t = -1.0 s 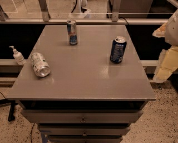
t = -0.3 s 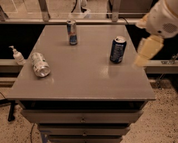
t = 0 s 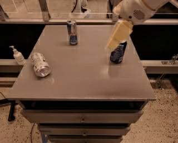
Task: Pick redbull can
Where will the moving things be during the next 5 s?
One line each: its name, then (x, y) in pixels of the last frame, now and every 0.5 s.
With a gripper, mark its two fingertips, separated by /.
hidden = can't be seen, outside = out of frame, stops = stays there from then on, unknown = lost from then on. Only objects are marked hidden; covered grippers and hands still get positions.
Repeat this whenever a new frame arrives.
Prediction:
slim Red Bull can: (72, 32) (72, 32) (72, 32) (72, 32) (72, 32) (72, 32) (72, 32) (72, 32) (71, 32) (74, 31) (77, 28)
robot gripper: (108, 49)/(113, 11) (82, 41)/(92, 5) (66, 41)/(79, 11) (63, 42)/(77, 15) (64, 41)/(78, 17) (65, 39)/(79, 18) (64, 37)/(78, 18) (62, 36)/(76, 19) (66, 33)/(70, 27) (70, 32)/(71, 27) (73, 27)/(75, 23)

